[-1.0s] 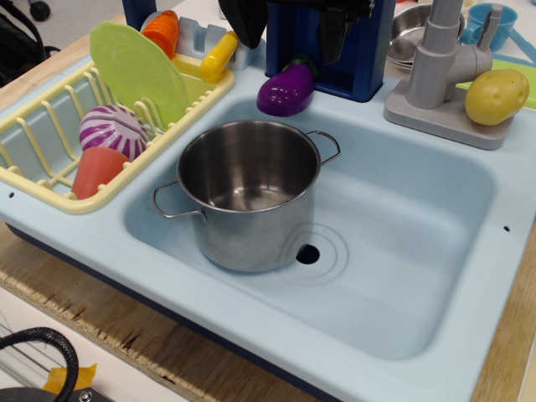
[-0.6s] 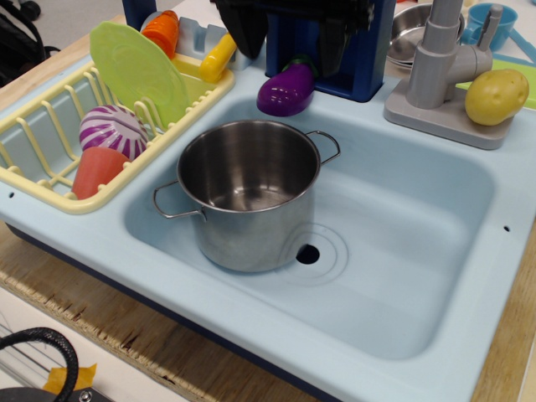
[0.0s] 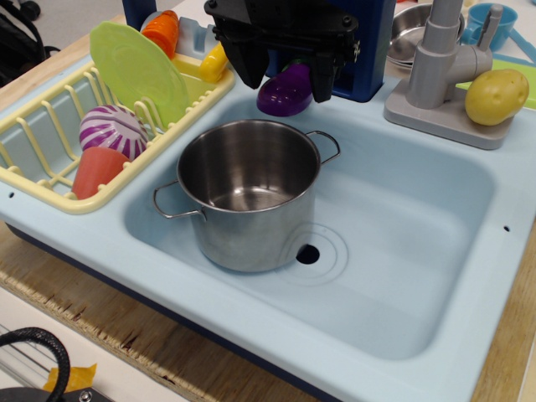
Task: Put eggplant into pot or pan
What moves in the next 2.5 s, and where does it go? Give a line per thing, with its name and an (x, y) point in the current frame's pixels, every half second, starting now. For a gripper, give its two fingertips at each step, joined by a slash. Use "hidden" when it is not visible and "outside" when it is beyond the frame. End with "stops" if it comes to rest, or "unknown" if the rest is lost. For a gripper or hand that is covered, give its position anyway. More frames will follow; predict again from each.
purple toy eggplant: (288, 88) (290, 89) (286, 90) (274, 69) (258, 74) (244, 155)
black robot gripper: (254, 88)/(322, 102) (258, 98)/(321, 112) (261, 90)/(316, 103) (250, 70)/(307, 82) (227, 61)/(293, 73) (202, 109)/(278, 118)

